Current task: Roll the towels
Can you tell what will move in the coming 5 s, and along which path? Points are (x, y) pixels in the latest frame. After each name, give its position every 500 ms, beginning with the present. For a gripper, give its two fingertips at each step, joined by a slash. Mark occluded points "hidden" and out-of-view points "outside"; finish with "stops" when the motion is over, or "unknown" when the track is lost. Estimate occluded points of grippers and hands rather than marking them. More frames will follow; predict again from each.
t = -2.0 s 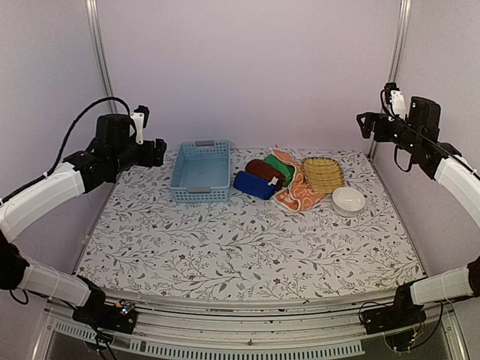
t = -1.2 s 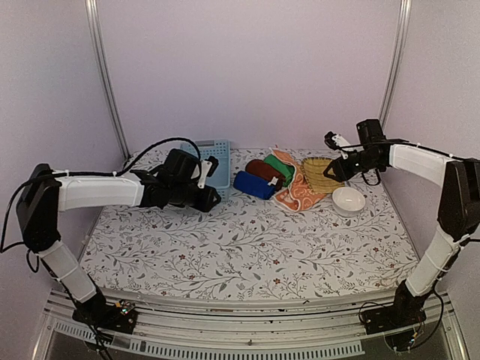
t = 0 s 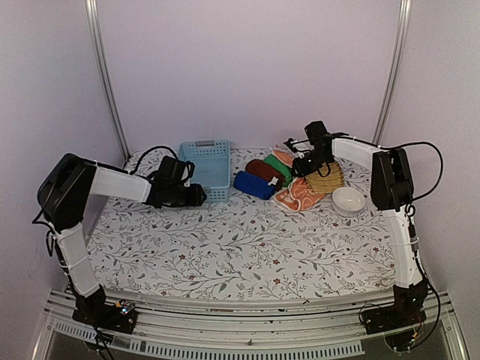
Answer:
orange rabbit-print towel: (297, 186) (299, 186) (291, 143) (317, 227) (317, 253) (317, 254) (314, 250) (310, 246) (280, 205) (251, 260) (249, 265)
robot's left gripper: (196, 198)/(206, 197) (191, 199)/(201, 198) (190, 174)/(200, 172) (197, 181)/(207, 180) (258, 227)/(265, 234) (303, 283)/(305, 298) (320, 281)/(320, 296) (308, 282)/(308, 283) (228, 201)/(228, 201) (201, 222)/(207, 231) (208, 233)/(218, 250)
robot's right gripper: (292, 174)/(297, 172) (297, 156)/(297, 156) (294, 106)/(294, 106) (327, 174)/(330, 177) (342, 176)/(347, 173) (343, 235)/(347, 220) (334, 248)/(336, 232) (330, 236)/(331, 234) (325, 201)/(324, 200) (328, 222)/(330, 221) (314, 247)/(315, 232)

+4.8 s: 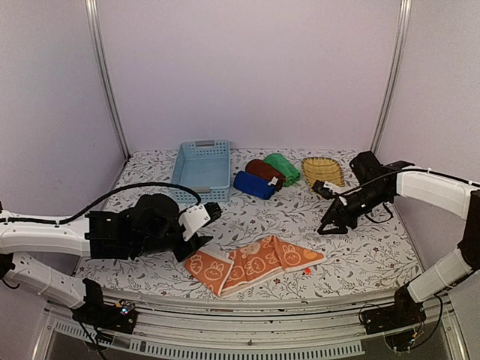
orange rabbit-print towel: (249, 265) (249, 265) (248, 265) (255, 250) (249, 254) (243, 260) stops
robot's left gripper: (203, 224)/(211, 238) (211, 249)/(223, 265) (219, 260)/(225, 267) (204, 234)/(204, 234) (182, 240)/(193, 248) (182, 233)/(197, 242) (193, 249)/(206, 257) (191, 247)/(205, 255) (191, 247)/(205, 255) (190, 248)/(204, 256) (192, 254)/(205, 261)
robot's right gripper: (319, 232)/(322, 223) (304, 266)/(302, 248) (293, 263)/(293, 256) (304, 230)/(304, 228) (331, 212)/(336, 210) (316, 241)/(317, 234) (314, 250)/(313, 240) (314, 257)/(313, 246) (312, 250)/(312, 246) (310, 247)/(310, 243) (301, 231)/(302, 230)

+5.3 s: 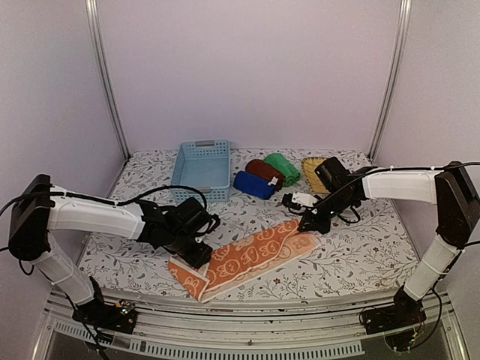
orange rabbit-print towel: (244, 259) (244, 259) (244, 259) (239, 257) (242, 239) (233, 251) (225, 253) (221, 243) (221, 243) (222, 243) (235, 249)
robot's left gripper: (196, 250)/(209, 259) (205, 258)/(213, 267) (206, 259)/(207, 260) (188, 221)/(188, 221) (142, 176)/(142, 176) (124, 172)/(124, 172) (157, 203)/(157, 203) (154, 193)/(166, 192) (162, 228)/(162, 228) (165, 235)/(165, 235) (165, 233)/(165, 233)
robot's right gripper: (299, 230)/(299, 228) (298, 229)/(298, 228) (297, 230)/(298, 228) (300, 221)/(301, 220) (311, 164)/(311, 163) (344, 195)/(343, 192) (317, 207)/(319, 204) (316, 199)/(321, 192) (295, 247)/(296, 243) (299, 256)/(299, 253) (324, 274)/(324, 271)

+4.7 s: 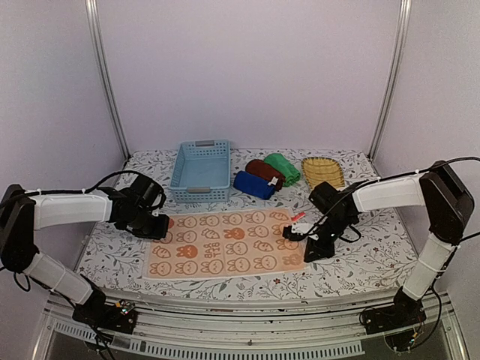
orange rabbit-print towel: (224, 244) (241, 251) (241, 251) (243, 250) (243, 248) stops
robot's left gripper: (165, 234)/(165, 234) (167, 227)/(167, 227) (180, 214)/(180, 214) (176, 220)/(176, 220) (173, 207)/(175, 207) (159, 204)/(175, 203) (164, 204)/(177, 203) (164, 206)/(178, 204) (163, 206)/(177, 204) (162, 208)/(175, 206) (162, 216)/(173, 213)
robot's right gripper: (307, 262)/(308, 259) (320, 255)/(319, 249) (307, 224)/(309, 221) (309, 222)/(311, 219) (305, 216)/(309, 212) (310, 200)/(315, 196) (310, 209)/(315, 205) (308, 214)/(313, 210) (308, 213)/(310, 211) (308, 209)/(308, 208) (307, 208)/(307, 208)

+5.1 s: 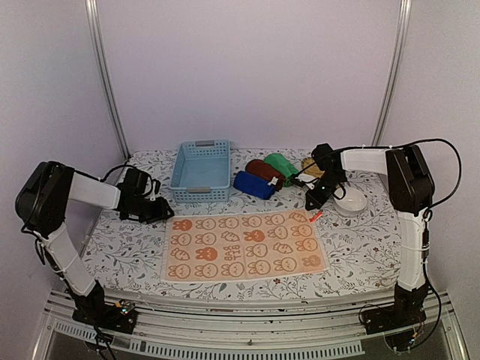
orange rabbit-print towel: (244, 246) (244, 246) (244, 246) (244, 247) (241, 230) (240, 224) (241, 228) (242, 236) (243, 239) (245, 242) (246, 242)
robot's left gripper: (164, 216)/(173, 214) (171, 216)/(175, 214) (169, 217)/(174, 215) (170, 217)/(170, 217) (162, 194)/(162, 194) (160, 194)/(160, 194) (163, 204)/(163, 204) (164, 220)/(164, 220) (163, 230)/(163, 230) (168, 244)/(168, 244) (170, 253)/(171, 253)
robot's right gripper: (307, 208)/(307, 208) (307, 208)/(307, 208) (307, 208)/(307, 208) (308, 208)/(308, 207) (310, 188)/(310, 188) (310, 180)/(311, 180) (314, 192)/(314, 192) (318, 206)/(318, 206) (321, 214)/(321, 214) (323, 223)/(323, 223) (326, 232)/(326, 232)

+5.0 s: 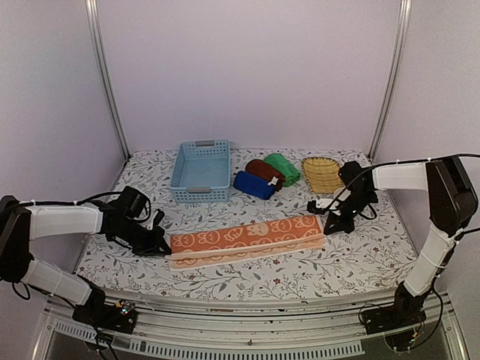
orange rabbit-print towel: (246, 242) (246, 242) (246, 241) (245, 239) (242, 235) (241, 234) (241, 234) (241, 234) (246, 232) (252, 228) (255, 222)
robot's left gripper: (170, 253)/(171, 253) (168, 234)/(175, 233) (183, 233)/(183, 233) (176, 235)/(176, 235) (175, 233)/(175, 233) (184, 229)/(184, 229) (183, 237)/(183, 237) stops
robot's right gripper: (326, 232)/(326, 232) (328, 233)/(328, 226) (311, 215)/(313, 211) (307, 216)/(310, 211) (301, 205)/(305, 199) (309, 206)/(314, 202) (309, 214)/(315, 210) (309, 213)/(314, 209) (309, 213)/(312, 210) (316, 203)/(317, 203) (311, 188)/(312, 188)

